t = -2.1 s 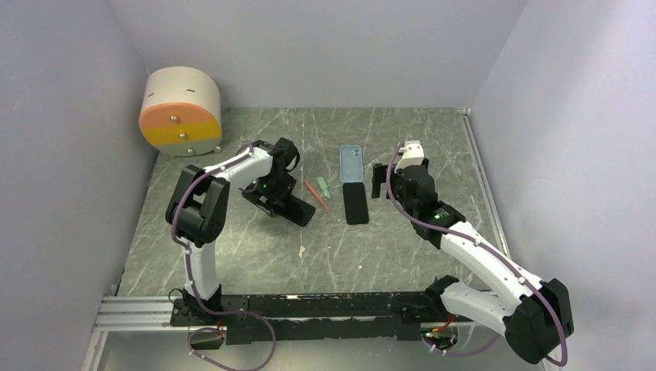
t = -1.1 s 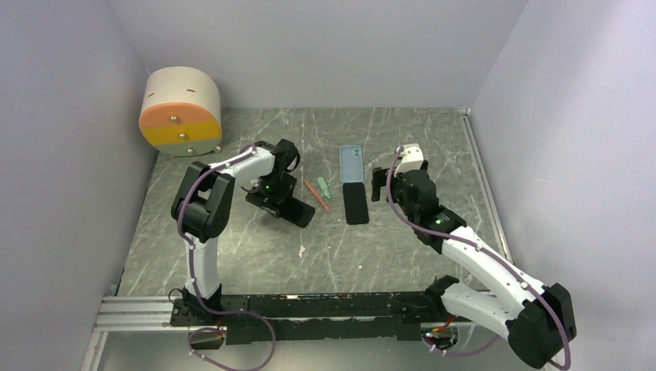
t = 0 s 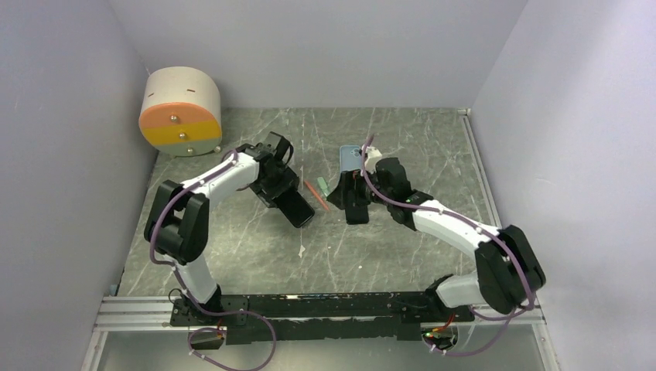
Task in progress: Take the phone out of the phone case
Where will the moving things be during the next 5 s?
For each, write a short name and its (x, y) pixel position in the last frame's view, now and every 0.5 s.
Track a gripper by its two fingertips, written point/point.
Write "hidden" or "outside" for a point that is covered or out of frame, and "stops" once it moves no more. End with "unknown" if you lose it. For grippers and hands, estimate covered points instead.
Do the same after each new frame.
black smartphone: (294, 207) (300, 197) (301, 188) (307, 169) (315, 151) (313, 156) (308, 147) (298, 135) (297, 133) (299, 133) (301, 138)
black phone case: (294, 207) (300, 197) (301, 188) (307, 169) (315, 151) (313, 156) (308, 147) (298, 135) (297, 133) (299, 133) (301, 138)
robot's left gripper: (278, 205)/(295, 190) (289, 190)/(306, 175) (284, 187)/(305, 171) (278, 162)/(299, 154) (299, 152)/(310, 148) (313, 150)/(314, 149) (304, 140)/(305, 139) (294, 130)/(294, 128) (294, 128)/(294, 127) (295, 129)/(295, 127) (299, 134)/(299, 132)
robot's right gripper: (328, 197)/(350, 191) (307, 199)/(322, 196) (305, 192)/(306, 192) (318, 170)/(319, 170) (324, 158)/(324, 158) (321, 162)/(321, 162) (321, 158)/(322, 156) (312, 163)/(314, 160) (309, 156)/(311, 155) (309, 159)/(309, 158) (310, 169)/(310, 168)

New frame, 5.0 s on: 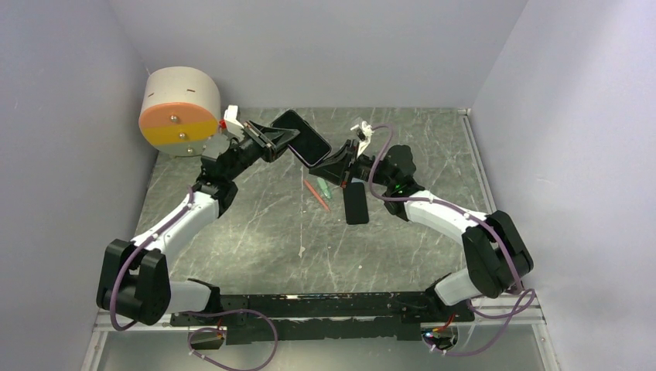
black smartphone: (301, 138) (299, 146) (296, 155) (295, 156) (294, 159) (295, 158) (296, 156) stops
black phone case: (301, 138) (299, 146) (296, 155) (295, 156) (294, 159) (295, 158) (296, 156) stops
robot's left gripper: (299, 134)/(299, 132) (294, 137)/(295, 136) (296, 147)/(297, 146) (297, 150)/(297, 149) (296, 151)/(296, 151) (297, 156)/(297, 155) (299, 148)/(298, 147) stops
robot's right gripper: (310, 169)/(310, 168) (322, 180)/(327, 167) (322, 182)/(323, 167) (314, 182)/(313, 171) (311, 180)/(311, 180) (309, 191)/(308, 189) (308, 204)/(307, 196) (314, 191)/(314, 175) (311, 182)/(311, 172) stops

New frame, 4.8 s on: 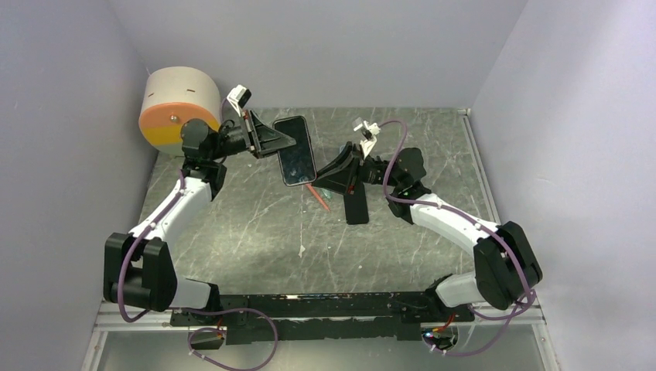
black smartphone: (294, 151) (298, 152) (300, 155) (303, 154) (312, 159) (320, 169) (326, 173) (328, 169) (328, 171) hidden hidden
black phone case: (294, 151) (298, 152) (300, 155) (303, 154) (312, 159) (320, 169) (327, 172) (332, 166) (338, 166) (350, 153) (380, 154)
robot's left gripper: (297, 143)/(296, 142) (301, 145)/(301, 144) (303, 149)/(304, 148) (296, 163)/(308, 155) (283, 160)/(307, 162) (299, 160)/(327, 177) (307, 165)/(327, 183) (310, 165)/(324, 178) (316, 173)/(316, 173) (310, 176)/(311, 176) (277, 182)/(278, 182)
robot's right gripper: (312, 181)/(312, 176) (308, 176)/(308, 173) (305, 172)/(305, 171) (306, 169)/(307, 169) (315, 171)/(316, 172) (322, 174)/(324, 175) (323, 174)/(324, 175) (321, 173)/(323, 174) (322, 173)/(324, 174) (343, 166)/(345, 167) (382, 166)/(384, 167)

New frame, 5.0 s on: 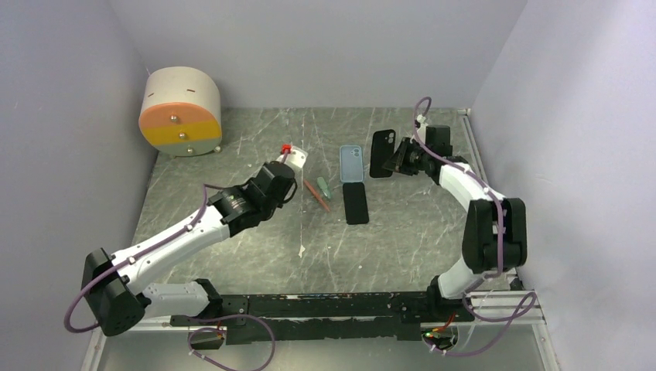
black smartphone: hidden hidden hidden hidden hidden hidden hidden hidden hidden (327, 181) (367, 183)
robot's left gripper: (274, 182)/(275, 183) (264, 185)/(265, 185) (264, 182)/(265, 182) (264, 181)/(264, 182) (264, 182)/(265, 182) (268, 183)/(269, 183) (278, 187)/(279, 188) (299, 195)/(300, 195) (307, 196)/(308, 197) (311, 194)/(317, 200) (277, 174)/(305, 187)
robot's right gripper: (384, 166)/(386, 167) (382, 168)/(384, 169) (377, 170)/(382, 172) (382, 168)/(388, 171) (380, 170)/(386, 172) (379, 165)/(394, 169) (339, 161)/(360, 170) (310, 173)/(330, 187) (311, 183)/(318, 188) (318, 182)/(319, 183) (371, 186)/(373, 186)

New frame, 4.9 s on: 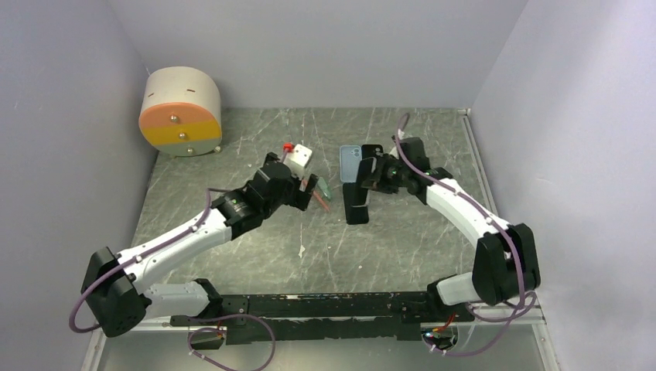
black smartphone: (363, 182) (390, 189) (381, 200) stops
robot's left gripper: (282, 174)/(309, 189) (246, 173)/(276, 180) (238, 172)/(269, 177) (235, 172)/(267, 176) (236, 172)/(267, 177) (234, 173)/(266, 177) (234, 173)/(266, 177) (233, 174)/(265, 177) (232, 173)/(264, 176) (219, 175)/(252, 175) (182, 197)/(217, 190)
robot's right gripper: (364, 185)/(366, 185) (392, 194)/(393, 194) (384, 202)/(385, 202) (382, 200)/(390, 205) (387, 199)/(401, 204) (380, 196)/(392, 200) (380, 211)/(400, 221) (366, 217)/(386, 226) (358, 213)/(378, 221) (377, 193)/(403, 199) (423, 183)/(453, 196)

